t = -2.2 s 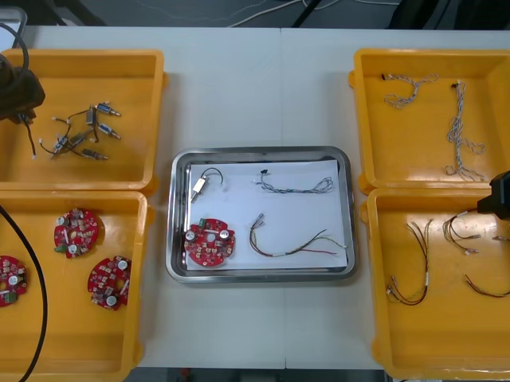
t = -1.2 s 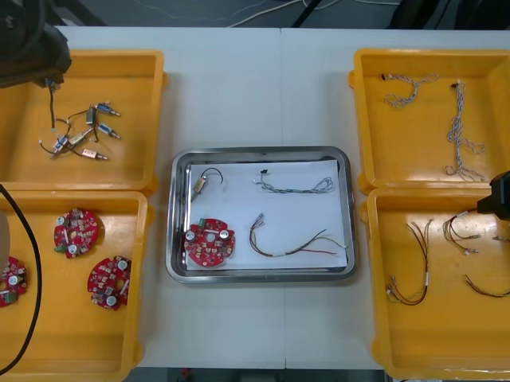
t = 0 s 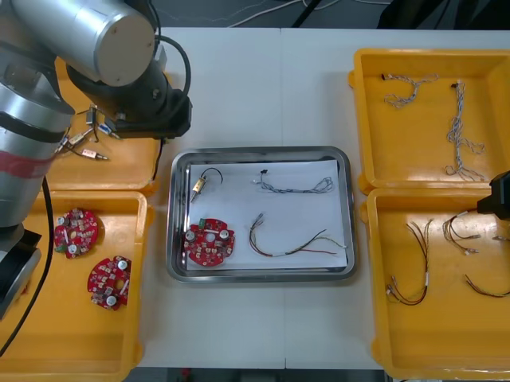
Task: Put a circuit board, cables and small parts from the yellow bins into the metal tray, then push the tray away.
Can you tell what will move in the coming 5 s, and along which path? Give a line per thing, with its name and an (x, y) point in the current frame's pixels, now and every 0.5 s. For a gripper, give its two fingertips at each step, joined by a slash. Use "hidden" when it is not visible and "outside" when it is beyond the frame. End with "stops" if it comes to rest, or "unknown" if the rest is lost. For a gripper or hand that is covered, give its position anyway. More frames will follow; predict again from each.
small blue solenoid with black wire: (163, 142) (182, 157) (201, 172) (220, 186) (223, 191) stops
robot's left gripper: (171, 136)/(162, 136) (193, 160)/(184, 160) (213, 173)/(205, 173) (226, 184)/(219, 183) (231, 186)/(223, 185) (229, 185)/(222, 185) (229, 185)/(221, 184) (231, 185)/(218, 184) (232, 190)/(210, 188) (215, 179)/(191, 180) (177, 144)/(151, 145)

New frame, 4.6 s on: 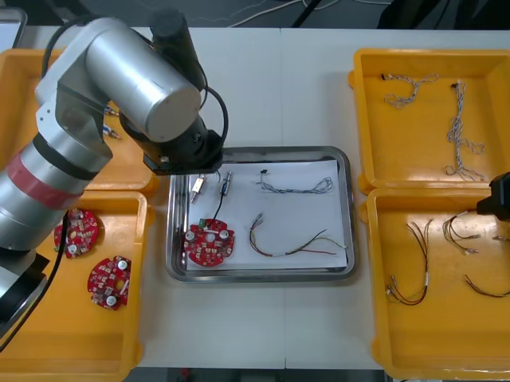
small blue solenoid with black wire: (224, 191) (224, 191) (224, 191) (224, 191) (224, 191) (224, 191) (224, 191) (224, 191) (224, 191) (223, 186) (220, 170)
metal tray with white liner: (261, 215) (261, 215) (261, 215) (261, 215) (261, 215) (261, 215) (261, 215) (261, 215) (261, 215) (260, 210) (258, 191)
round red circuit board: (210, 243) (210, 243) (210, 243) (210, 243) (210, 243) (210, 243) (210, 243) (210, 243) (210, 243) (208, 238) (206, 219)
small silver solenoid with curved wire: (203, 182) (203, 182) (203, 182) (203, 182) (203, 182) (203, 182) (203, 182) (203, 182) (203, 182) (202, 177) (199, 161)
gray twisted cable: (296, 185) (296, 185) (296, 185) (296, 185) (296, 185) (296, 185) (296, 185) (296, 185) (296, 185) (294, 181) (290, 164)
multicolored wire harness: (288, 242) (288, 242) (288, 242) (288, 242) (288, 242) (288, 242) hidden (288, 242) (288, 242) (287, 237) (285, 217)
robot's left gripper: (210, 172)/(185, 173) (165, 138)/(139, 137) (106, 123)/(78, 124) (61, 139)/(32, 137) (55, 158)/(26, 157) (59, 161)/(31, 160) stops
robot's right gripper: (479, 211)/(508, 216) (469, 205)/(500, 207) (420, 194)/(449, 190) (372, 217)/(396, 203) (358, 244)/(370, 218) (305, 270)/(312, 241) (273, 283)/(276, 254) (272, 293)/(271, 264) (268, 292)/(267, 265) (265, 280)/(265, 270) (261, 254)/(261, 246)

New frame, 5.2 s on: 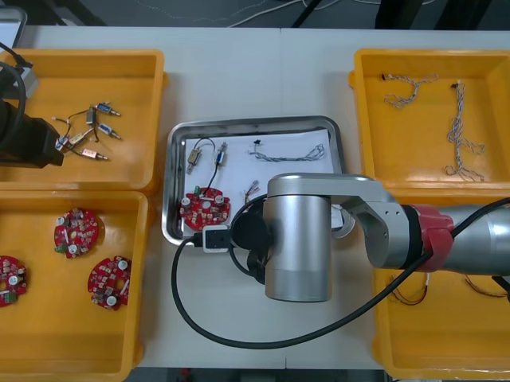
small blue solenoid with black wire: (218, 161) (227, 138) (230, 112) (228, 100) (227, 90) (227, 82) (226, 73) stops
metal tray with white liner: (257, 181) (264, 154) (266, 128) (266, 113) (265, 103) (263, 95) (262, 86) stops
round red circuit board: (205, 209) (213, 182) (217, 154) (218, 142) (218, 132) (217, 123) (215, 113) stops
small silver solenoid with curved wire: (198, 153) (207, 128) (210, 104) (208, 93) (208, 84) (207, 75) (207, 66) stops
gray twisted cable: (288, 154) (296, 131) (296, 106) (293, 91) (291, 81) (290, 74) (289, 66) hidden hidden hidden hidden
multicolored wire harness: (284, 206) (290, 181) (291, 152) (291, 136) (290, 127) (288, 119) (285, 111) hidden hidden hidden hidden
robot's right gripper: (261, 242)/(261, 235) (267, 212)/(267, 206) (267, 182)/(267, 176) (271, 167)/(271, 161) (273, 150)/(273, 144) (265, 136)/(265, 130) (263, 138)/(263, 122) (270, 153)/(271, 129) (278, 156)/(281, 130) (287, 153)/(298, 127) (331, 164)/(351, 143)

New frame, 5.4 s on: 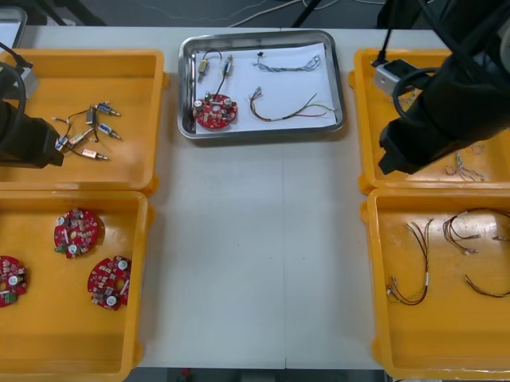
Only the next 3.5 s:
robot's right gripper: (384, 171)/(410, 159) (443, 182)/(474, 182) (487, 202)/outside (493, 212)/outside (478, 220)/(508, 222) (473, 223)/(503, 226) stops

